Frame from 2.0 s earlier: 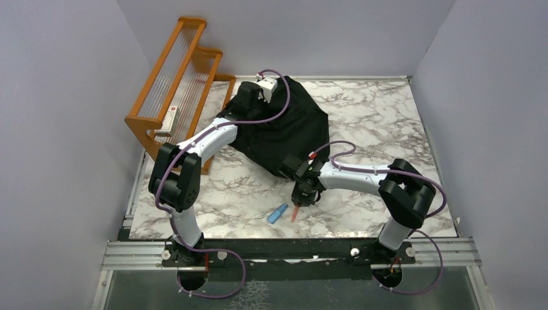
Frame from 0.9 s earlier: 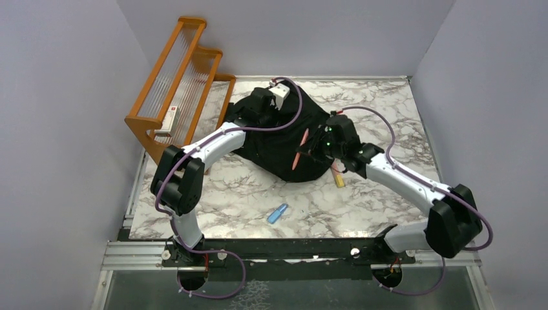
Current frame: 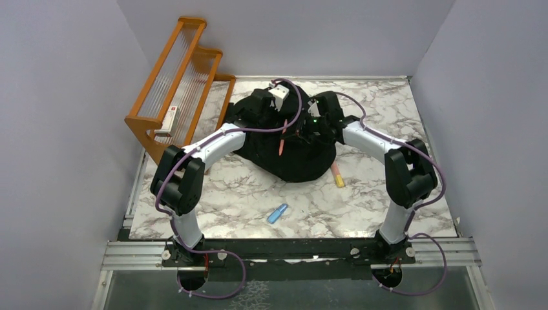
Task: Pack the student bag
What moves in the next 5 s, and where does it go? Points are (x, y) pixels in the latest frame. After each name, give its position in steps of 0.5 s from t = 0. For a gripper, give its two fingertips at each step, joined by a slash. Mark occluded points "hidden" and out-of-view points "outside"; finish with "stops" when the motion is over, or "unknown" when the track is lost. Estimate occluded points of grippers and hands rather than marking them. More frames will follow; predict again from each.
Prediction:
orange pen: (283, 137) (281, 128) (279, 119) hidden hidden hidden hidden hidden hidden hidden hidden
pink and yellow highlighter: (337, 175) (337, 175) (337, 175) (337, 175) (337, 175) (337, 175) (337, 175) (337, 175) (342, 165) (324, 145) (299, 131)
robot's right gripper: (282, 138)/(283, 138) (279, 128)/(280, 129) (280, 116)/(281, 117) (280, 107)/(282, 111) (284, 111)/(287, 115) (301, 138)/(306, 140) (329, 164)/(339, 167) (332, 172)/(342, 174) (338, 171)/(343, 172) (324, 136)/(328, 137) (293, 132)/(295, 133)

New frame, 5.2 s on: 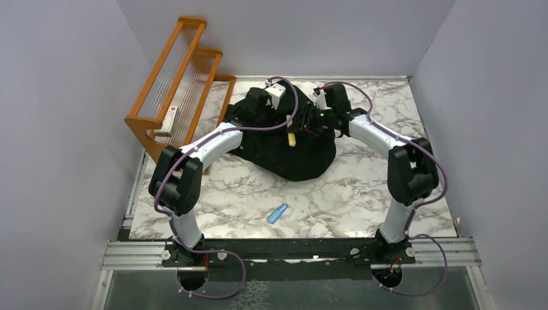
pink and yellow highlighter: (290, 130) (284, 127) (281, 121) (278, 116) (275, 115) stops
robot's right gripper: (288, 131)/(291, 133) (281, 127)/(283, 130) (277, 116)/(279, 119) (277, 109)/(279, 112) (275, 108)/(278, 114) (280, 110)/(285, 115) (290, 140)/(296, 143) (305, 173)/(314, 175) (325, 168)/(351, 172) (318, 171)/(342, 173) (286, 199)/(308, 198)

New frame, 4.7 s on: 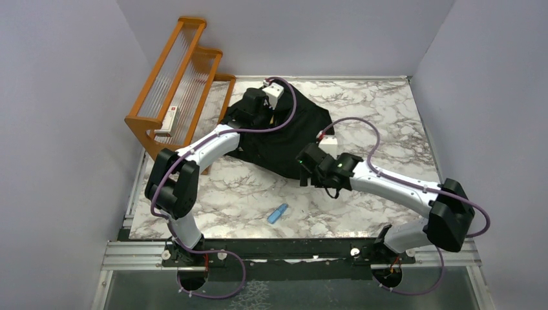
small blue marker: (277, 213) (277, 213) (277, 213) (281, 215) (299, 200) (305, 199) (306, 201) (307, 201) (307, 201) (305, 190) (294, 161)
robot's right gripper: (306, 179)/(329, 180) (279, 206)/(300, 204) (269, 212)/(290, 209) (276, 214)/(286, 213) (297, 198)/(302, 197) (301, 199)/(308, 196) (300, 202)/(313, 199) (303, 208)/(315, 205) (304, 205)/(311, 204) (302, 195)/(308, 193) (284, 156)/(289, 156)

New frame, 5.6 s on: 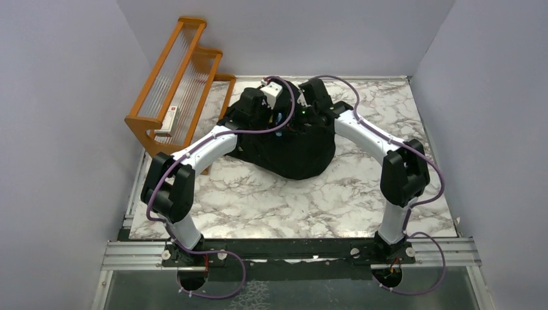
robot's left gripper: (267, 116)/(267, 116) (267, 116)/(267, 116) (267, 116)/(267, 116) (267, 116)/(267, 116) (269, 117)/(269, 117) (281, 125)/(285, 128) (280, 120)/(289, 125) (246, 112)/(258, 112) (239, 132)/(251, 127) (230, 131)/(241, 125) (224, 134)/(235, 128)
robot's right gripper: (276, 130)/(280, 132) (272, 124)/(276, 127) (269, 119)/(273, 122) (268, 112)/(278, 119) (289, 117)/(298, 120) (304, 127)/(314, 129) (308, 125)/(317, 126) (298, 123)/(308, 119) (270, 123)/(275, 111) (260, 138)/(262, 125) (258, 147)/(259, 136)

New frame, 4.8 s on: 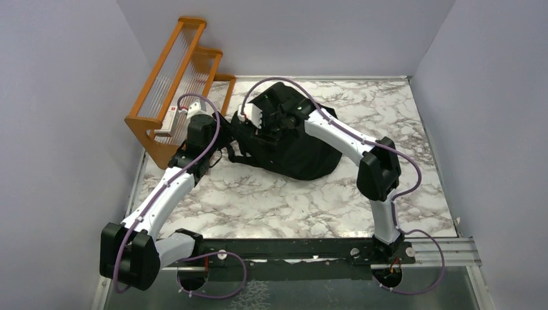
robot's left gripper: (225, 133)/(236, 127) (223, 134)/(234, 128) (223, 136)/(234, 130) (223, 137)/(234, 130) (238, 133)/(251, 130) (254, 124)/(269, 132) (267, 122)/(281, 133) (269, 116)/(282, 125) (276, 123)/(277, 123) (274, 128)/(274, 128) (271, 135)/(271, 135)
robot's right gripper: (260, 144)/(261, 132) (261, 148)/(262, 137) (263, 141)/(263, 139) (261, 137)/(261, 137) (274, 120)/(274, 120) (272, 115)/(272, 115) (273, 112)/(273, 112) (273, 113)/(273, 113) (274, 114)/(274, 114) (279, 112)/(279, 112) (288, 107)/(288, 107)

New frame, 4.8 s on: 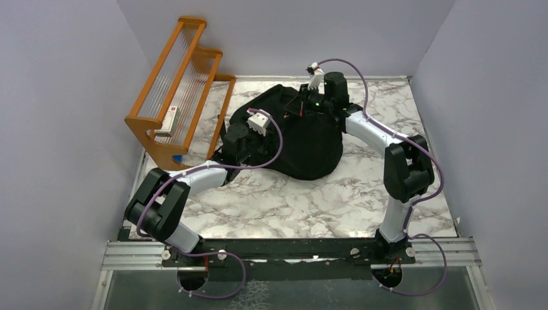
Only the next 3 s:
black backpack: (290, 133) (289, 134) (289, 136) (292, 136) (307, 132) (316, 129) (316, 129)
robot's left gripper: (272, 133)/(272, 133) (269, 140)/(269, 140) (266, 143)/(266, 143) (267, 142)/(267, 142) (277, 129)/(283, 133) (250, 114)/(270, 117) (217, 103)/(242, 102)
robot's right gripper: (286, 107)/(286, 107) (294, 105)/(294, 105) (303, 103)/(303, 103) (308, 105)/(308, 105) (344, 92)/(345, 92) (351, 83)/(364, 87) (350, 107)/(370, 108)

